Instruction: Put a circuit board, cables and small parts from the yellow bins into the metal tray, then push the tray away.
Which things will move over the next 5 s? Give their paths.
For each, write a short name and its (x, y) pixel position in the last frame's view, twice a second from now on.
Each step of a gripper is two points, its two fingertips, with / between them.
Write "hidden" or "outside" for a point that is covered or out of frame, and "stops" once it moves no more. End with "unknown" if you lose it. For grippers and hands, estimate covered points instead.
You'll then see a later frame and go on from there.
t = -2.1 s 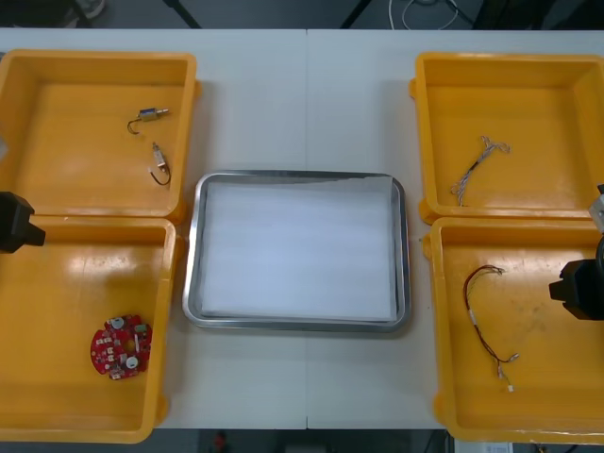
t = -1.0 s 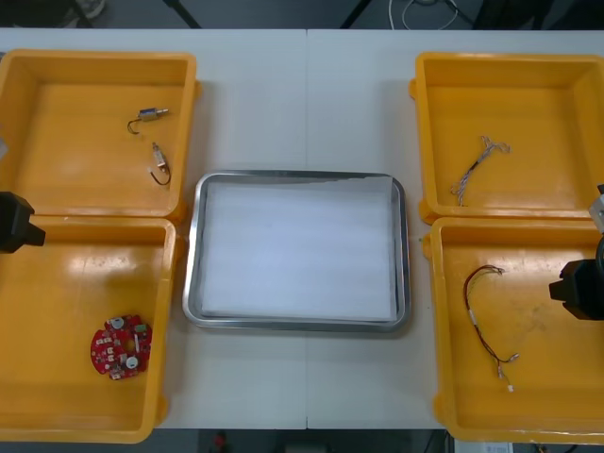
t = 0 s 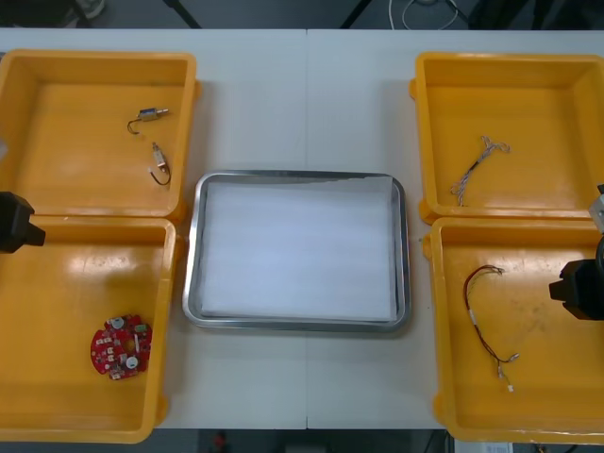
robot's left gripper: (42, 240)/(6, 240) (42, 240)/(6, 240) (42, 240)/(6, 240) (42, 240)/(6, 240) (42, 245)/(5, 246) (45, 256)/(8, 255) (75, 275)/(41, 271) (102, 292)/(70, 288) (117, 311)/(86, 308) (124, 320)/(93, 317) (133, 318)/(102, 315)
robot's right gripper: (551, 293)/(588, 292) (551, 293)/(588, 292) (551, 293)/(588, 292) (551, 293)/(588, 292) (549, 293)/(586, 292) (536, 309)/(572, 308) (497, 328)/(530, 325) (463, 327)/(492, 324) (466, 328)/(496, 324) (460, 332)/(489, 326) (460, 324)/(483, 320)

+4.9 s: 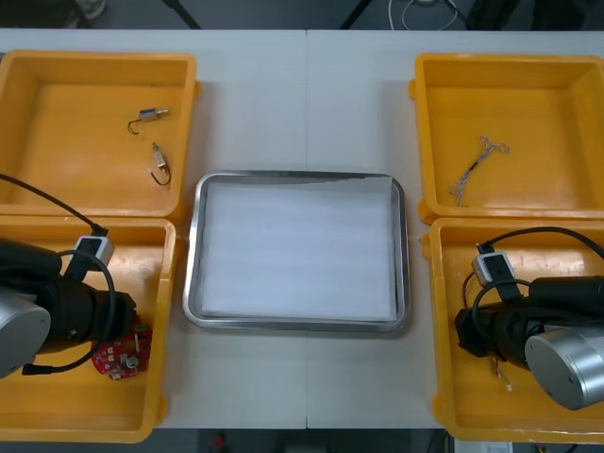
red circuit board: (121, 347) (121, 347) (118, 346) (112, 344) (93, 329) (117, 308) (141, 287) (181, 281) (228, 280) (236, 282) (239, 284)
multicoloured cable: (484, 327) (485, 329) (503, 348) (519, 317) (532, 298) (533, 288) (533, 279) (530, 266) (532, 267) (537, 269) (537, 270)
robot's left gripper: (133, 317)/(102, 315) (131, 320)/(101, 318) (125, 322)/(111, 321) (124, 320)/(110, 319) (82, 309)/(72, 310) (57, 285)/(46, 286) (121, 248)/(110, 249) (188, 254)/(177, 252) (238, 259)/(229, 257) (242, 262)/(233, 261) (252, 263)/(224, 258)
robot's right gripper: (458, 324)/(486, 319) (473, 325)/(473, 325) (497, 351)/(497, 351) (516, 316)/(516, 316) (537, 301)/(537, 301) (543, 289)/(543, 289) (537, 286)/(537, 286) (531, 273)/(532, 273) (533, 274)/(533, 274) (539, 276)/(539, 276) (539, 276)/(540, 276)

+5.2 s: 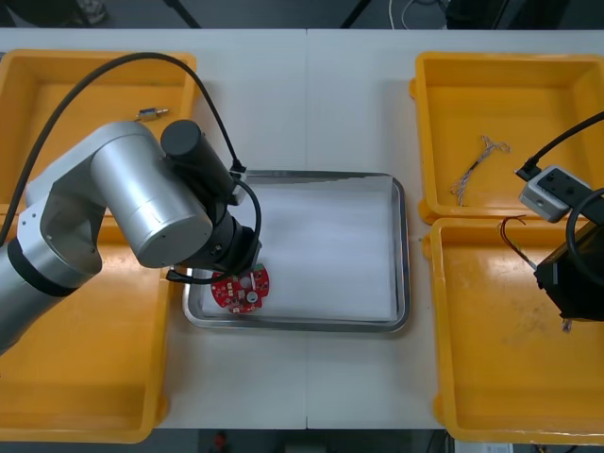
multicoloured cable: (537, 271) (506, 268) (442, 269) (378, 269) (337, 274) (332, 281) stops
robot's left gripper: (247, 263)/(218, 257) (214, 203)/(182, 201) (150, 162)/(117, 159) (146, 118)/(115, 121) (134, 97)/(105, 105) (145, 87)/(117, 95) (153, 97)/(127, 103) (162, 108)/(136, 109) (163, 113)/(137, 114) (164, 106)/(139, 107) (166, 113)/(141, 111)
robot's right gripper: (538, 278)/(538, 278) (505, 275)/(505, 274) (445, 264)/(445, 264) (354, 262)/(354, 261) (333, 277)/(333, 277) (342, 290)/(342, 290) (342, 301)/(341, 269) (370, 266)/(375, 235) (405, 211)/(417, 179) (473, 179)/(495, 156) (507, 167)/(540, 160)

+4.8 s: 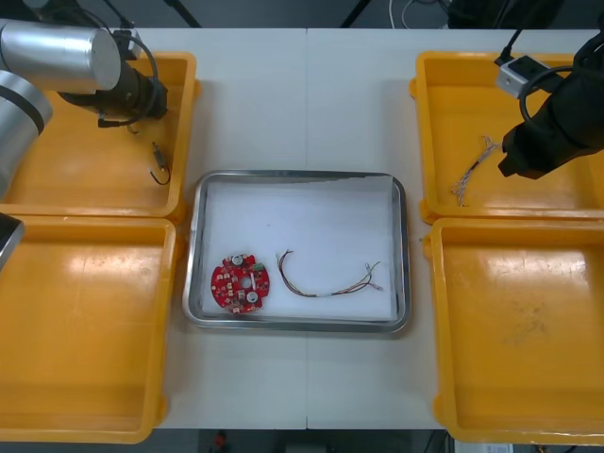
white twisted cable: (478, 168) (478, 168) (478, 168) (478, 168) (478, 168) (478, 168) (475, 168) (481, 164) (493, 159) (493, 125) (493, 92)
small blue solenoid with wire: (147, 117) (152, 120) (160, 117) (142, 117) (120, 103) (97, 86) (167, 135) (209, 175) (232, 208) (230, 212) (227, 217)
robot's left gripper: (164, 109)/(139, 110) (168, 116)/(143, 114) (161, 116)/(152, 115) (147, 121)/(139, 122) (106, 91)/(97, 92) (106, 87)/(96, 85) (169, 135)/(159, 134) (225, 188)/(215, 187) (235, 208)/(226, 207) (248, 210)/(220, 205) (231, 180)/(200, 179)
robot's right gripper: (502, 172)/(529, 156) (494, 154)/(527, 158) (486, 155)/(518, 161) (473, 147)/(504, 158) (468, 148)/(493, 163) (456, 169)/(480, 184) (460, 172)/(471, 179) (475, 175)/(475, 176) (491, 160)/(492, 160) (493, 117)/(493, 117) (491, 92)/(492, 92)

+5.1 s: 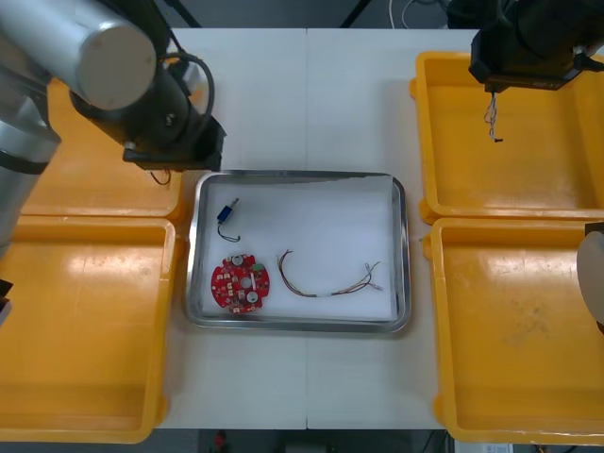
white twisted cable: (493, 85) (447, 81) (379, 108) (353, 167) (337, 203) (338, 212) (339, 221) stops
small brass-coloured solenoid with wire: (160, 163) (160, 163) (160, 163) (160, 163) (160, 163) (157, 164) (154, 164) (132, 154) (132, 149) (179, 173) (231, 212)
robot's left gripper: (219, 169)/(187, 170) (168, 139)/(137, 147) (157, 132)/(130, 145) (161, 140)/(137, 153) (163, 153)/(140, 166) (160, 153)/(149, 159) (158, 154)/(152, 157) (134, 138)/(128, 141) (132, 126)/(125, 128) (201, 165)/(193, 167) (259, 207)/(251, 207)
robot's right gripper: (489, 90)/(490, 90) (445, 83)/(446, 83) (385, 118)/(386, 118) (362, 173)/(362, 173) (340, 203)/(340, 203) (345, 221)/(345, 221) (341, 244)/(342, 216) (370, 240)/(374, 211) (385, 180)/(401, 151) (433, 181)/(461, 162) (514, 194)/(546, 182)

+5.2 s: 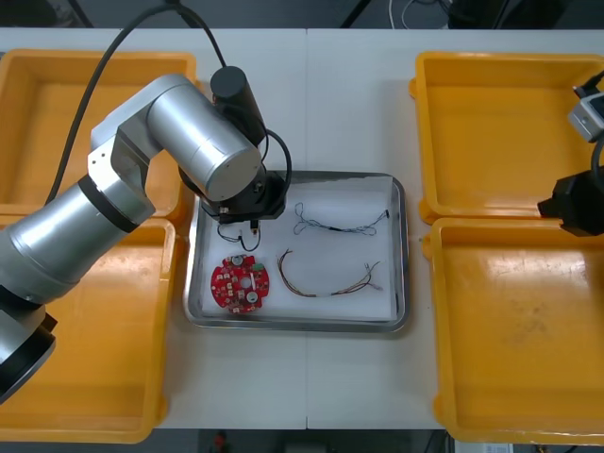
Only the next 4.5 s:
robot's left gripper: (261, 213)/(254, 213) (273, 213)/(245, 215) (254, 194)/(222, 196) (151, 143)/(117, 143) (78, 182)/(42, 182) (37, 218)/outside (35, 261)/outside stops
robot's right gripper: (540, 211)/(575, 200) (574, 249)/outside (583, 258)/outside (576, 258)/outside (500, 272)/(532, 259) (418, 304)/(440, 277) (378, 308)/(386, 274) (314, 329)/(318, 296) (295, 340)/(297, 308) (301, 339)/(302, 308)

